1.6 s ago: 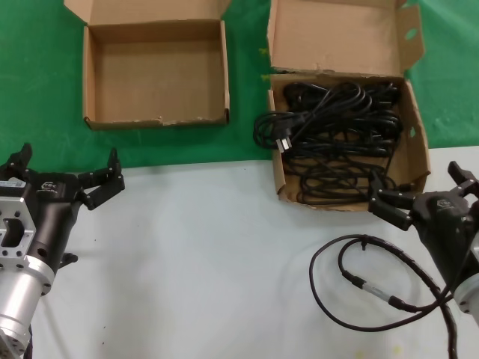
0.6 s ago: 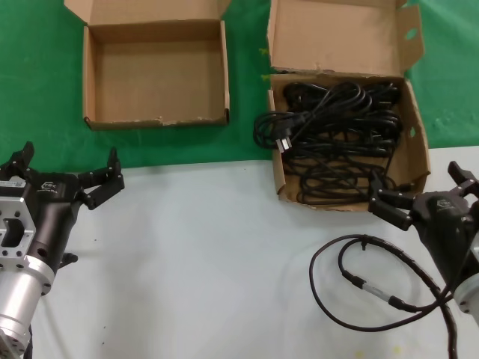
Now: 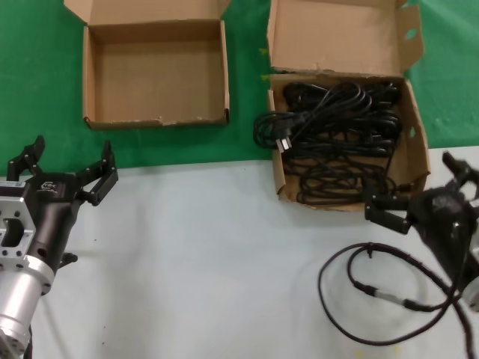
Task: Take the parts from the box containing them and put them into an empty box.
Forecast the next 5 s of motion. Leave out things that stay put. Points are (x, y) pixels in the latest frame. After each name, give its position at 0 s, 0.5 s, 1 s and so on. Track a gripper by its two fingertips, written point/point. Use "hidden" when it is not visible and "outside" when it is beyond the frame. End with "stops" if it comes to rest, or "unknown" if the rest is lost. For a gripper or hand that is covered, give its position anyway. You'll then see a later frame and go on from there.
robot's left gripper: (42, 139)/(106, 142) (56, 135)/(96, 137) (71, 134)/(83, 134) stops
robot's right gripper: (369, 178)/(447, 153) (347, 184)/(385, 108) (325, 168)/(335, 91) (305, 156)/(305, 91) (301, 141)/(301, 93) (296, 133)/(295, 114) (298, 115)/(298, 107) (306, 115)/(306, 110) (302, 123)/(301, 107) (295, 129)/(292, 98) (290, 124)/(288, 102)

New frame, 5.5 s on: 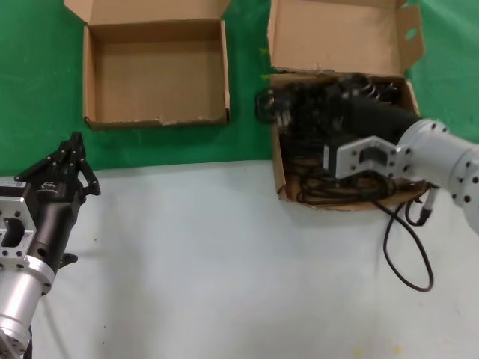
bundled black power cable: (314, 97) (280, 37) (201, 23) (168, 40) (180, 45) (182, 53) (173, 65) (167, 65) (165, 54) (167, 49) (169, 46)
robot's right gripper: (298, 104)/(298, 91) (266, 39)/(267, 23) (179, 31)/(177, 16) (148, 52)/(146, 37) (160, 56)/(158, 26) (179, 33)/outside (170, 28)/outside (163, 43)/outside (164, 46)/outside (168, 11)/outside outside

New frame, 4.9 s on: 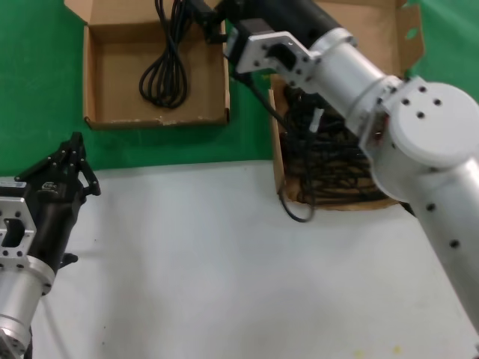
robot's left gripper: (74, 134)/(80, 134) (74, 134)/(80, 134) (74, 134)/(80, 134) (73, 134)/(81, 134) (61, 136)/(88, 137) (42, 141)/(100, 143) (29, 146)/(106, 149) (23, 149)/(107, 152) stops
robot's right gripper: outside (228, 5)/outside (262, 24)/outside (268, 34)/outside (284, 59)/outside (304, 87)/(378, 23) (326, 115)/(405, 69) (349, 144)/(429, 116) (371, 169)/(449, 156) stops

